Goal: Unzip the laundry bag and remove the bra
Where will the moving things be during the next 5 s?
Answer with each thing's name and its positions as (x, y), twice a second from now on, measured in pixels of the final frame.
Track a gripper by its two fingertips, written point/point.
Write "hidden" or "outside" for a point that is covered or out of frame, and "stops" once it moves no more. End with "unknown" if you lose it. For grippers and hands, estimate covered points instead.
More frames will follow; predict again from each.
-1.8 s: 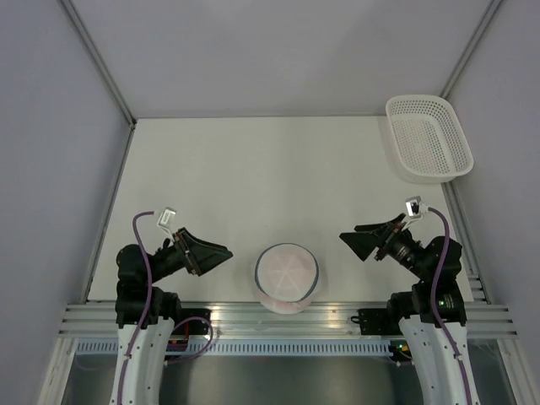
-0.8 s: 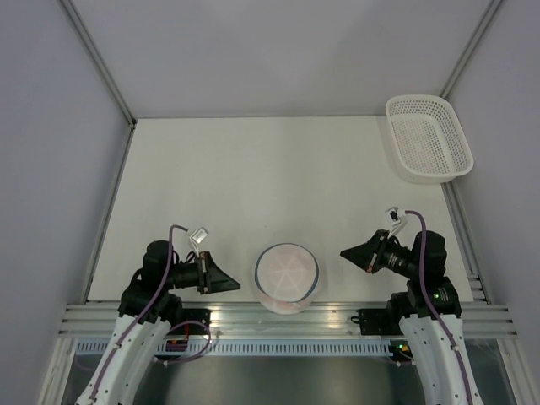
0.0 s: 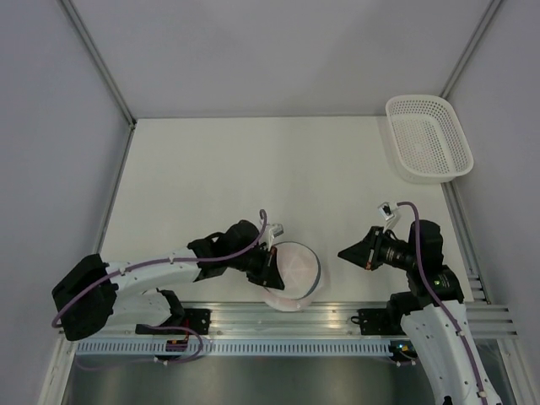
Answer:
round white mesh laundry bag: (291, 276) (302, 251) (311, 235) (311, 233) (297, 222) (285, 213) stops
pink bra: (290, 278) (302, 252) (311, 235) (311, 233) (297, 223) (284, 214) stops
robot's left gripper: (283, 286)/(283, 286) (286, 251)/(286, 251) (289, 221)/(289, 221) (283, 235)/(283, 235) (286, 236)/(286, 236) (279, 237)/(279, 237) (250, 245)/(268, 243) (266, 233)/(280, 230) (267, 224)/(282, 218) stops
robot's right gripper: (339, 253)/(339, 253) (340, 251)/(340, 251) (344, 245)/(344, 245) (324, 255)/(324, 255) (316, 230)/(316, 230) (315, 211)/(315, 211) (314, 211)/(338, 210) (305, 225)/(328, 220) (304, 224)/(326, 219) (298, 208)/(298, 208) (288, 210)/(288, 210)

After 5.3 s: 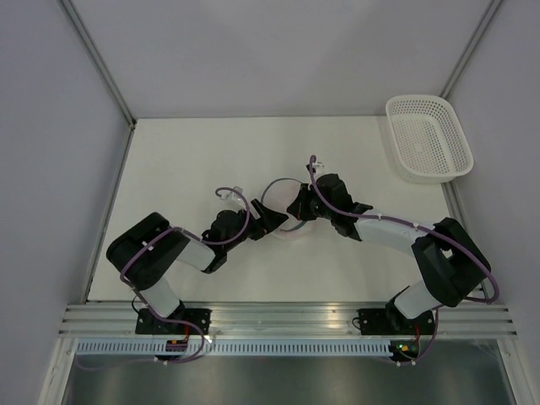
round white mesh laundry bag: (287, 209) (291, 203) (285, 205) (281, 215) (278, 221) (277, 224) (276, 226) (277, 228) (279, 235) stops
pink bra: (286, 212) (290, 206) (284, 208) (278, 220) (277, 224) (276, 227) (274, 230) (275, 231) (278, 239) stops
robot's left gripper: (275, 223)/(287, 216) (285, 211)/(285, 211) (282, 208)/(282, 208) (280, 216)/(280, 216) (278, 224)/(278, 224) (277, 224)/(277, 224) (276, 230)/(276, 230) (279, 227)/(279, 227) (275, 242)/(275, 242) stops
robot's right gripper: (288, 209)/(288, 209) (291, 210)/(291, 210) (294, 219)/(301, 217) (279, 248)/(288, 244) (273, 237)/(284, 236) (270, 248)/(280, 247) (272, 240)/(284, 239) (284, 232)/(284, 232) (311, 229)/(311, 229) (283, 262)/(293, 259) (268, 263)/(279, 260)

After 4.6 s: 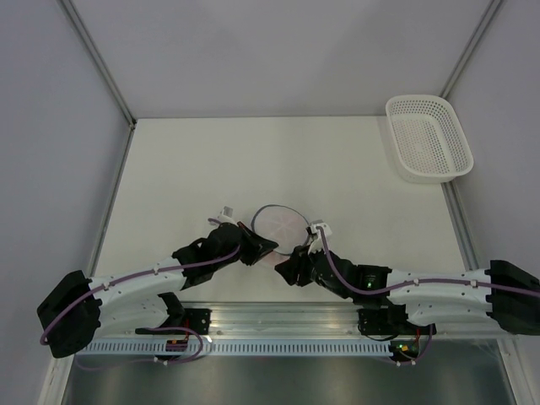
round white mesh laundry bag: (279, 236) (280, 236) (280, 236) (282, 239) (280, 241) (277, 242) (279, 243) (278, 241) (290, 234) (307, 226) (306, 235)
pink bra: (278, 239) (278, 239) (279, 239) (280, 241) (280, 244) (276, 245) (276, 246) (276, 245) (287, 237) (303, 227) (303, 235)
robot's left gripper: (276, 244)/(276, 244) (278, 244)/(278, 244) (279, 239)/(279, 239) (281, 239)/(281, 239) (274, 246)/(274, 246) (270, 246)/(270, 246) (275, 250)/(275, 250) (270, 251)/(270, 251) (275, 231)/(275, 231) (261, 240)/(275, 233) (274, 256)/(288, 246)
robot's right gripper: (276, 267)/(285, 263) (267, 257)/(279, 254) (279, 246)/(283, 245) (290, 245)/(290, 245) (319, 245)/(319, 245) (304, 259)/(321, 254) (293, 264)/(303, 259) (303, 260)/(303, 260) (313, 256)/(313, 256) (306, 257)/(306, 257) (289, 261)/(289, 261)

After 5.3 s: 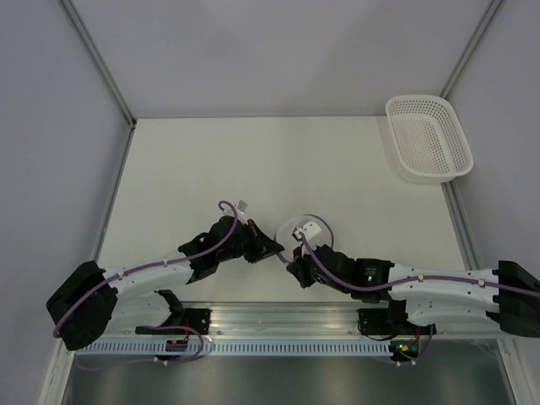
round white mesh laundry bag: (305, 241) (286, 234) (293, 228) (286, 234) (279, 241) (276, 241) (287, 233) (300, 227) (308, 224) (308, 223) (304, 223)
pink bra: (304, 240) (284, 236) (290, 228) (284, 234) (278, 241) (276, 243) (284, 235) (296, 229) (304, 226) stops
robot's left gripper: (282, 247)/(282, 247) (262, 238)/(262, 238) (269, 216)/(283, 213) (254, 247)/(267, 238) (276, 253)/(276, 253) (271, 249)/(271, 249) (276, 247)/(276, 247) (238, 240)/(258, 234) (248, 243)/(268, 237) (273, 201)/(292, 201) (282, 207)/(288, 208)
robot's right gripper: (287, 267)/(287, 267) (311, 257)/(311, 257) (311, 250)/(311, 250) (286, 258)/(286, 258) (275, 265)/(275, 265) (307, 255)/(307, 255) (316, 238)/(316, 238) (335, 243)/(335, 243) (333, 245)/(333, 245) stops

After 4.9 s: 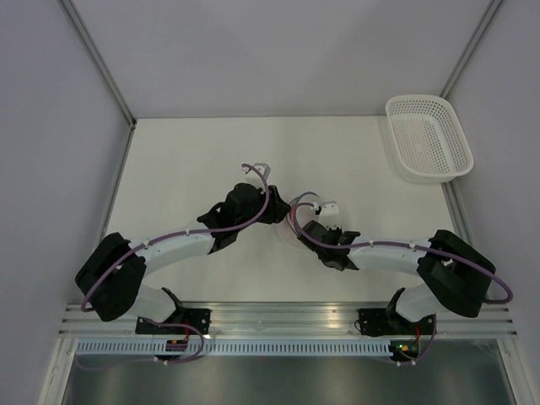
round white mesh laundry bag: (305, 223) (300, 222) (298, 239) (300, 247) (286, 244) (272, 249) (267, 249) (267, 250) (268, 256) (267, 250) (287, 264)
pink bra: (301, 224) (296, 224) (293, 239) (294, 244) (277, 240) (253, 245) (248, 245) (248, 244) (249, 241) (251, 233) (268, 254)
robot's left gripper: (281, 206)/(290, 207) (281, 212)/(281, 212) (288, 227)/(288, 227) (293, 229)/(293, 229) (273, 220)/(273, 220) (258, 237)/(258, 237) (252, 238)/(252, 238) (252, 238)/(252, 238) (251, 236)/(251, 236) (251, 236)/(251, 236) (244, 241)/(244, 241)
robot's right gripper: (330, 246)/(330, 246) (327, 242)/(351, 241) (304, 226)/(329, 221) (293, 228)/(318, 221) (319, 235)/(347, 231) (306, 245)/(330, 240) (265, 255)/(281, 248) (245, 254)/(259, 246) (242, 249)/(253, 244) (247, 242)/(247, 242) (268, 259)/(268, 259)

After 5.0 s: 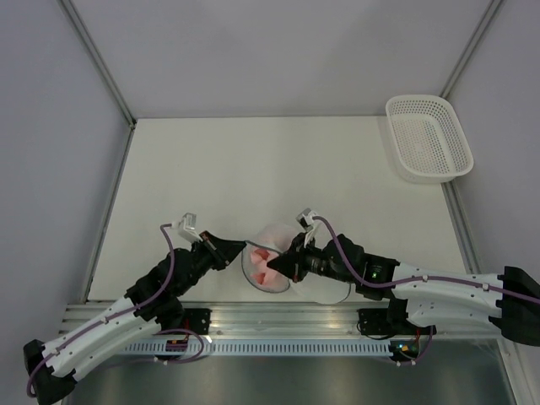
round white mesh laundry bag: (289, 266) (288, 287) (289, 294) (289, 290) (289, 291) (288, 290) (286, 288) (277, 281) (272, 272) (269, 270) (268, 269)
pink bra: (270, 256) (266, 295) (262, 228) (368, 144) (425, 125) (421, 123) stops
robot's left gripper: (244, 242)/(244, 242) (251, 242)/(251, 242) (254, 245)/(254, 245) (255, 251)/(255, 251) (254, 253)/(254, 253) (252, 252)/(252, 252) (250, 251)/(250, 251) (236, 249)/(236, 249) (228, 244)/(228, 244) stops
robot's right gripper: (268, 263)/(268, 263) (269, 306)/(269, 306) (267, 235)/(267, 235) (361, 127)/(361, 127) (422, 109)/(422, 109) (413, 105)/(428, 122) (411, 101)/(429, 121) (342, 189)/(363, 198) (301, 263)/(326, 264) (305, 277)/(321, 278) (319, 273)/(319, 273)

